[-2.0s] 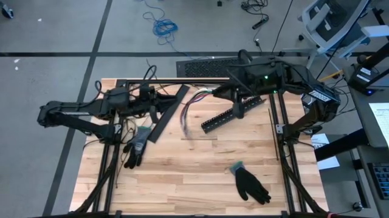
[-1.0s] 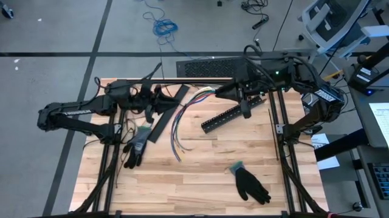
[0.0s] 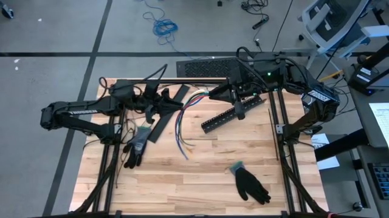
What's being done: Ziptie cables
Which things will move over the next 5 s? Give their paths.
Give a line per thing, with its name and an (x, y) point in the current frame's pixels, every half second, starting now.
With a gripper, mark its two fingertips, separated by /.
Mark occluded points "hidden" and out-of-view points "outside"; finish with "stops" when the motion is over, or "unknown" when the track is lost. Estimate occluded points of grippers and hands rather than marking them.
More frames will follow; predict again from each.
multicolored wire bundle: (186, 113) (186, 112) (191, 113) (193, 113) (199, 106) (187, 109) (186, 113) (186, 111) (187, 108) stops
black zip tie: (163, 98) (160, 100) (165, 99) (167, 98) (170, 93) (161, 97) (162, 96) (163, 96) (161, 99) stops
robot's left gripper: (183, 105)/(182, 107) (181, 106)/(179, 109) (187, 115)/(184, 117) (189, 114)/(187, 116) (194, 102)/(194, 108) (190, 111)/(190, 121) (190, 107)/(190, 116) (189, 105)/(190, 113) (189, 110)/(190, 114) (189, 113)/(189, 115) (187, 116)/(188, 116)
robot's right gripper: (210, 96)/(210, 95) (209, 95)/(209, 95) (209, 97)/(209, 96) (209, 98)/(209, 97) (210, 96)/(210, 95) (209, 97)/(209, 96) (207, 98)/(207, 97) (207, 97)/(207, 97) (207, 95)/(207, 94) (211, 90)/(211, 89) (212, 83)/(212, 83)

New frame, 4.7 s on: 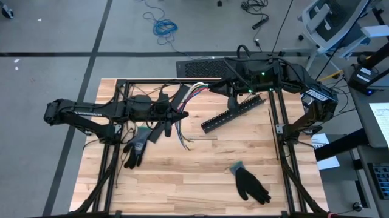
multicolored wire bundle: (188, 108) (188, 107) (188, 107) (188, 110) (187, 121) (184, 123) (184, 122) (184, 122) (184, 121) (182, 117) (176, 109)
black zip tie: (160, 101) (161, 100) (162, 100) (167, 103) (178, 133) (181, 149) (182, 149) (182, 148) (183, 148) (178, 143) (164, 134)
black slotted cable duct: (233, 114) (233, 114) (233, 114) (233, 114) (233, 114) (233, 114) (233, 114) (233, 114) (233, 114) (231, 116) (224, 121)
robot's left gripper: (188, 115)/(188, 115) (187, 116)/(187, 117) (186, 117)/(186, 118) (186, 116)/(186, 116) (183, 118)/(183, 119) (179, 119)/(180, 119) (179, 118)/(180, 119) (179, 118)/(180, 119) (179, 118)/(180, 118) (179, 117)/(179, 117) (177, 110)/(178, 111)
robot's right gripper: (211, 88)/(211, 88) (212, 81)/(212, 81) (213, 76)/(213, 76) (214, 75)/(214, 74) (216, 79)/(216, 79) (225, 124)/(225, 116) (210, 135)/(212, 123) (231, 127)/(232, 115) (242, 120)/(243, 109) (241, 115)/(242, 107) (232, 119)/(232, 119)

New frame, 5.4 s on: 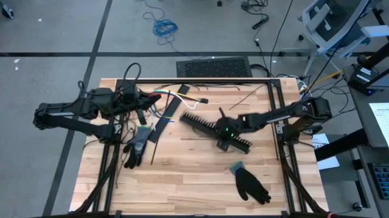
multicolored wire bundle: (172, 102) (171, 101) (171, 101) (171, 101) (173, 106) (175, 113) (177, 119) (178, 119) (179, 119) stops
black zip tie: (160, 128) (158, 128) (159, 128) (159, 128) (162, 132) (167, 139) (172, 144) (175, 144) (177, 145) (180, 145) (182, 146)
black slotted cable duct: (215, 132) (208, 155) (204, 156) (201, 155) stops
robot's left gripper: (161, 95)/(162, 96) (160, 94)/(161, 95) (161, 94)/(161, 95) (161, 94)/(161, 95) (161, 95)/(161, 96) (159, 104)/(159, 105) (172, 114)/(172, 114) (173, 113)/(173, 113) stops
robot's right gripper: (217, 138)/(217, 138) (211, 164)/(211, 164) (208, 158)/(208, 158) (206, 160)/(206, 160) (204, 160)/(204, 155) (212, 143)/(213, 135) (206, 131)/(208, 124) (204, 130)/(206, 123) (203, 127)/(204, 124) (204, 127)/(205, 126) (207, 127)/(207, 126)

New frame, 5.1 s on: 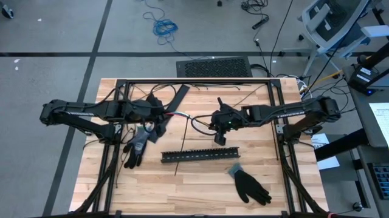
multicolored wire bundle: (182, 119) (186, 125) (194, 106) (213, 104) (221, 105) (221, 104) (220, 104) (218, 105) (215, 105) (211, 110) (204, 122)
black zip tie: (182, 146) (178, 151) (188, 117) (213, 103) (232, 98) (235, 101) (236, 101) hidden hidden hidden (196, 110)
robot's left gripper: (173, 112)/(173, 114) (170, 122)/(170, 124) (164, 118)/(165, 120) (176, 91)/(177, 93) (176, 97)/(177, 99) (174, 106)/(175, 108) (174, 106)/(175, 108) (174, 107)/(175, 109) (174, 102)/(175, 104) (178, 99)/(179, 102) (179, 105)/(182, 111)
robot's right gripper: (209, 127)/(209, 127) (213, 130)/(213, 130) (222, 97)/(222, 97) (225, 79)/(225, 79) (233, 113)/(233, 112) (227, 123)/(237, 120) (227, 125)/(239, 124) (234, 127)/(240, 126) (237, 127)/(237, 127) (224, 120)/(224, 120) (226, 114)/(226, 114)

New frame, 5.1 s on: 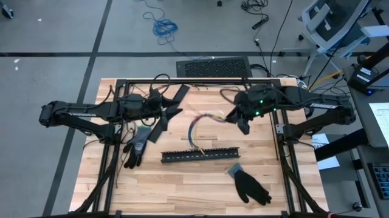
multicolored wire bundle: (203, 124) (199, 114) (203, 97) (206, 93) (204, 95) (197, 94) (196, 94) (199, 97) (202, 107) (197, 114) (187, 116)
black zip tie: (196, 110) (186, 101) (182, 88) (180, 86) (175, 84) (164, 82) (163, 81) (169, 80) (180, 86) (185, 102) (188, 120)
robot's left gripper: (180, 102)/(183, 109) (185, 107)/(187, 115) (181, 101)/(185, 108) (186, 98)/(190, 104) (185, 96)/(188, 102) (196, 95)/(198, 102) (197, 97)/(198, 105) (198, 102)/(198, 103) (194, 118)/(194, 118) (181, 127)/(181, 128) (170, 126)/(170, 127)
robot's right gripper: (226, 119)/(226, 119) (213, 111)/(213, 111) (225, 83)/(225, 83) (224, 84)/(224, 84) (224, 84)/(224, 84) (218, 84)/(218, 84) (218, 83)/(218, 83) (220, 83)/(220, 83) (231, 95)/(231, 95) (235, 114)/(235, 114) (229, 132)/(229, 132)

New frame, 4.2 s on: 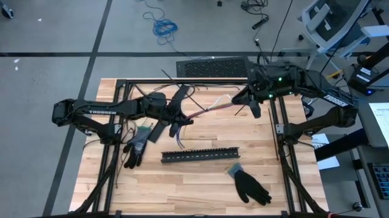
multicolored wire bundle: (203, 113) (193, 115) (183, 117) (174, 119) (174, 117) (174, 116) (174, 116) (174, 116) (173, 117) (188, 129) (194, 149)
black zip tie: (184, 91) (186, 109) (189, 127) (191, 142) (192, 142) (196, 143) (196, 143) (195, 143) (191, 145) (201, 154) (199, 174)
robot's left gripper: (193, 122)/(193, 123) (172, 127)/(172, 128) (172, 125)/(172, 126) (172, 117)/(172, 117) (173, 115)/(173, 115) (174, 114)/(174, 115) (174, 115)/(174, 115) (174, 115)/(174, 115) (173, 115)/(173, 116) (178, 133)/(178, 134) (178, 155)/(179, 156)
robot's right gripper: (232, 100)/(232, 100) (234, 123)/(234, 123) (218, 136)/(218, 135) (198, 134)/(202, 127) (189, 134)/(193, 124) (191, 131)/(193, 127) (190, 130)/(192, 126) (190, 129)/(191, 126) (193, 132)/(193, 132) (209, 138)/(209, 138) (224, 151)/(224, 151)

